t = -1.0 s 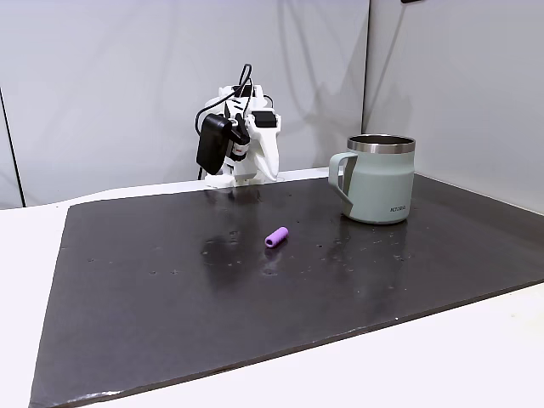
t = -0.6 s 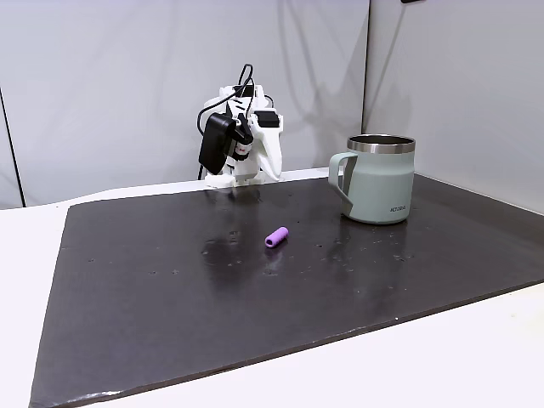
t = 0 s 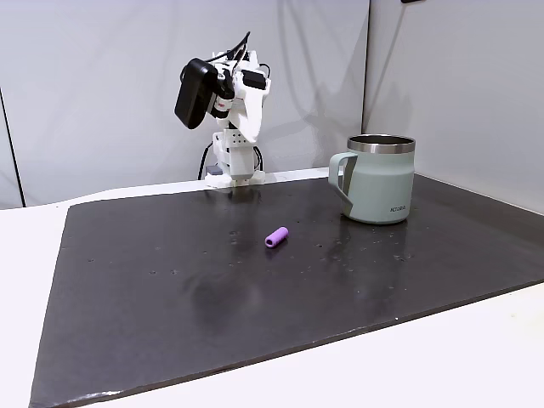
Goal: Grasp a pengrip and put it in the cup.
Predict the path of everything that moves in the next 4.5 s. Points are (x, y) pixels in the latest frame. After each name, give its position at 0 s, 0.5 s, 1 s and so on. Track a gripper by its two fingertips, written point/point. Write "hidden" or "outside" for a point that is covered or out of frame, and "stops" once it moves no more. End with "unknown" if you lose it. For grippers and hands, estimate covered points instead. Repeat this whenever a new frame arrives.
purple pen grip: (276, 237) (276, 237) (276, 237) (278, 237) (283, 211) (290, 179) (309, 142) (359, 106) (374, 103) hidden
white robot gripper: (251, 141)/(254, 140) (241, 167)/(246, 165) (245, 210)/(263, 205) (268, 231)/(291, 233) (279, 210)/(298, 212) (287, 178)/(300, 179) (306, 141)/(314, 141) (355, 107)/(363, 105) (371, 107)/(386, 100) (372, 108)/(398, 97)

